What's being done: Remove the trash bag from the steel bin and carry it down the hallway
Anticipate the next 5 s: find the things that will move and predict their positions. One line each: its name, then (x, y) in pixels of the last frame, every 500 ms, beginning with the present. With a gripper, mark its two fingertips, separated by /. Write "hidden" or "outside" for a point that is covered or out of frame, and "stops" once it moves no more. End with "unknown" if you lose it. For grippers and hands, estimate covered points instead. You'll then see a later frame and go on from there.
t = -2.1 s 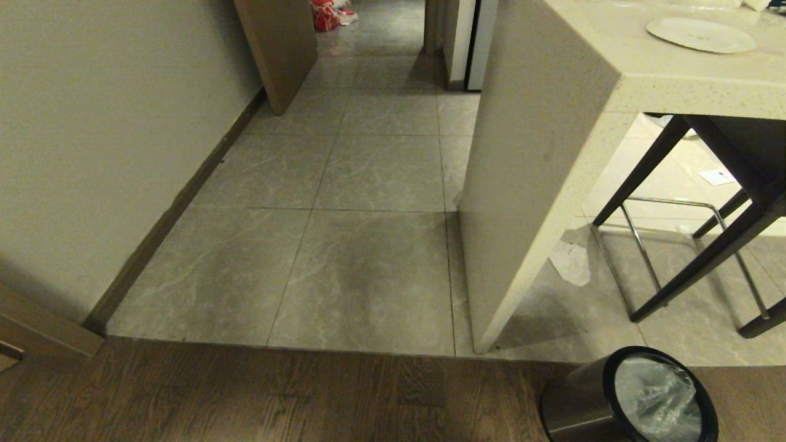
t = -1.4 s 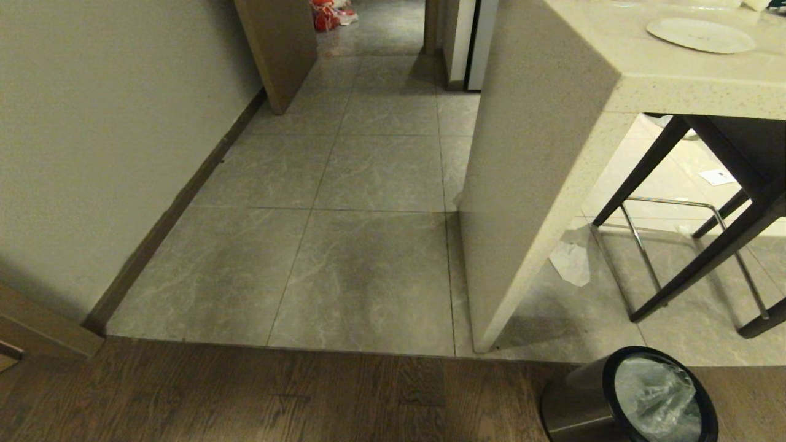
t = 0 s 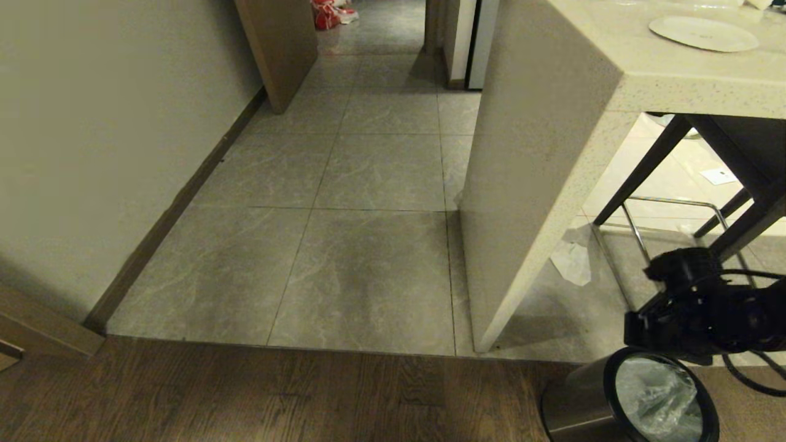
steel bin outer shell with black rim: (629, 399) (629, 399) (629, 399) (629, 399) (629, 399) (629, 399) (629, 399) (629, 399) (629, 398) (635, 394) (642, 391)
translucent white plastic trash bag: (657, 399) (657, 399) (657, 399) (657, 399) (657, 399) (657, 399) (657, 399) (657, 399) (657, 398) (661, 393) (667, 386)
robot gripper: (626, 343)/(663, 357) (589, 367)/(639, 380) (580, 366)/(638, 379) (572, 361)/(635, 377) (568, 362)/(632, 379) (566, 363)/(631, 380) (573, 366)/(633, 381) (587, 370)/(628, 379) (599, 372)/(616, 375) (609, 363)/(620, 366) (624, 349)/(635, 352)

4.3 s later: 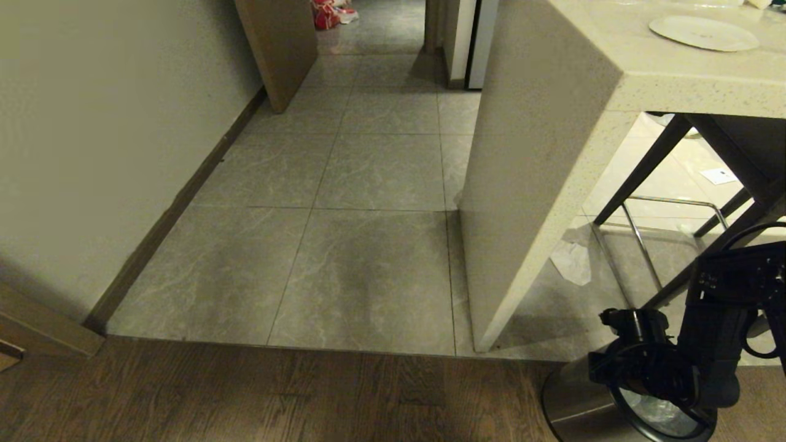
steel bin outer shell with black rim: (630, 397) (640, 392) (644, 389) (647, 386) (630, 393) (623, 395) stops
translucent white plastic trash bag: (656, 397) (666, 389) (668, 384) (670, 381) (656, 390) (650, 394) stops
robot gripper: (602, 370)/(613, 372) (618, 355)/(629, 358) (630, 342)/(641, 346) (642, 329)/(652, 334) (683, 314)/(691, 319) (712, 321)/(718, 326) (707, 338)/(713, 343) (689, 354)/(695, 361) (673, 362)/(679, 371) (663, 353)/(670, 361) (664, 359)/(671, 365)

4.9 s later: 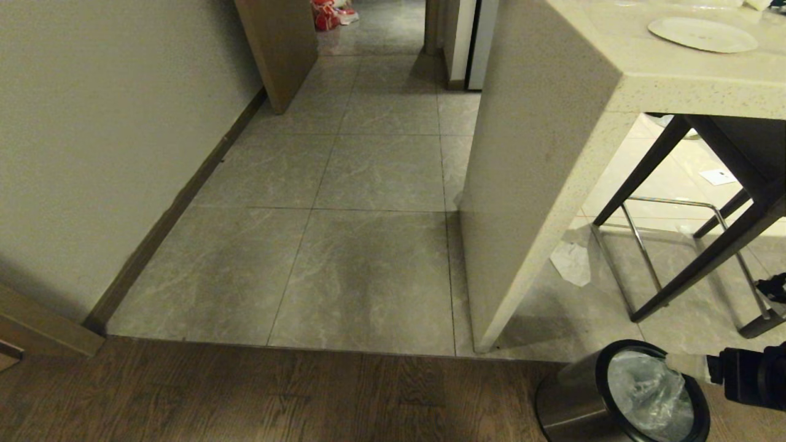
steel bin outer shell with black rim: (623, 395) (623, 395) (625, 397) (627, 400) (629, 398) (632, 395) (635, 393) stops
steel inner bin with black base: (618, 397) (618, 397) (620, 399) (622, 401) (625, 399) (627, 396) (629, 394) stops
translucent white plastic trash bag: (650, 394) (650, 394) (652, 397) (655, 400) (660, 398) (665, 395) (669, 394) stops
robot gripper: (664, 359)/(671, 365) (663, 359)/(671, 365) (664, 365)/(671, 372) (665, 373)/(672, 379) (665, 376)/(672, 382) (662, 377)/(670, 382) (649, 371)/(662, 375) (636, 365)/(654, 368) (624, 364)/(649, 367) (613, 367)/(647, 371) (597, 367)/(642, 373)

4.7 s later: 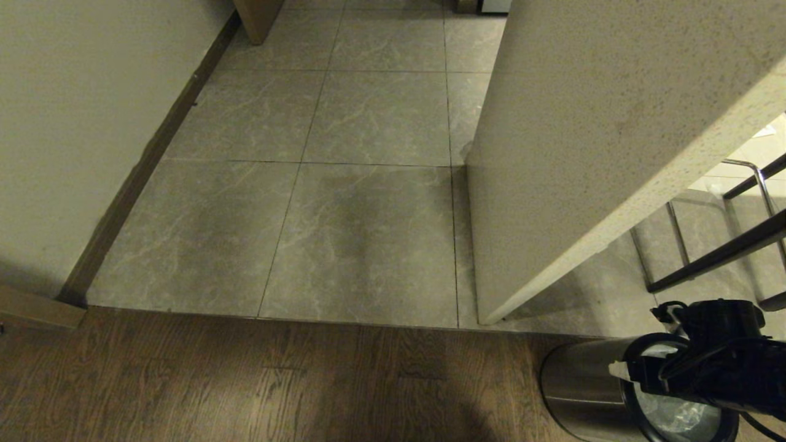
steel bin outer shell with black rim: (639, 390) (639, 390) (639, 390) (640, 389) (648, 383) (656, 378) (675, 363) (698, 342) (714, 330) (728, 326) (756, 370)
steel inner bin with black base: (632, 390) (632, 390) (632, 390) (632, 390) (632, 385) (632, 381) (634, 371) (635, 358) stops
translucent white plastic trash bag: (675, 393) (675, 393) (675, 393) (677, 392) (682, 386) (688, 380) hidden hidden hidden (671, 354) (670, 361)
robot gripper: (609, 368)/(646, 372) (591, 366)/(639, 374) (573, 363)/(633, 375) (576, 363)/(629, 374) (595, 359)/(633, 367) (614, 355)/(638, 360) (654, 339)/(673, 342) (713, 313)/(731, 317) (745, 298)/(762, 302) outside outside

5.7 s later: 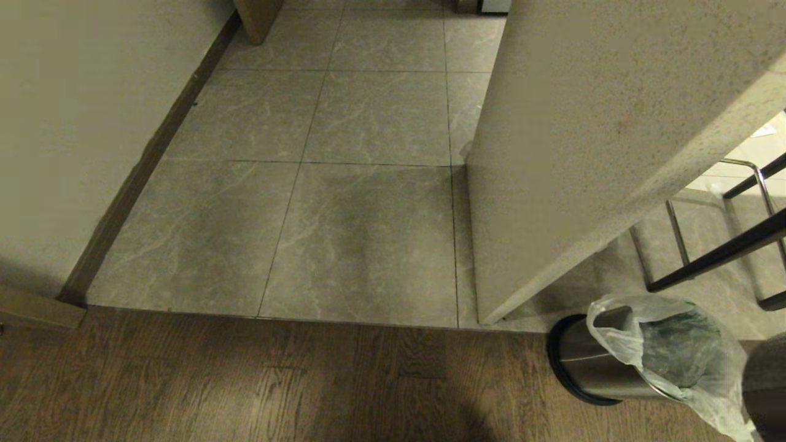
steel bin outer shell with black rim: (770, 388) (779, 400) hidden hidden hidden hidden hidden hidden (784, 387) (779, 373) (760, 388)

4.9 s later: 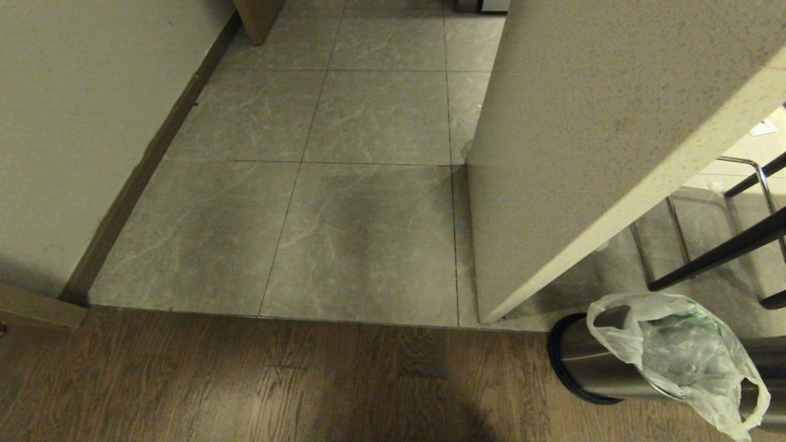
robot gripper: outside outside outside outside outside outside outside outside (764, 373)/(785, 382) (757, 387)/(783, 398) (745, 386)/(779, 397)

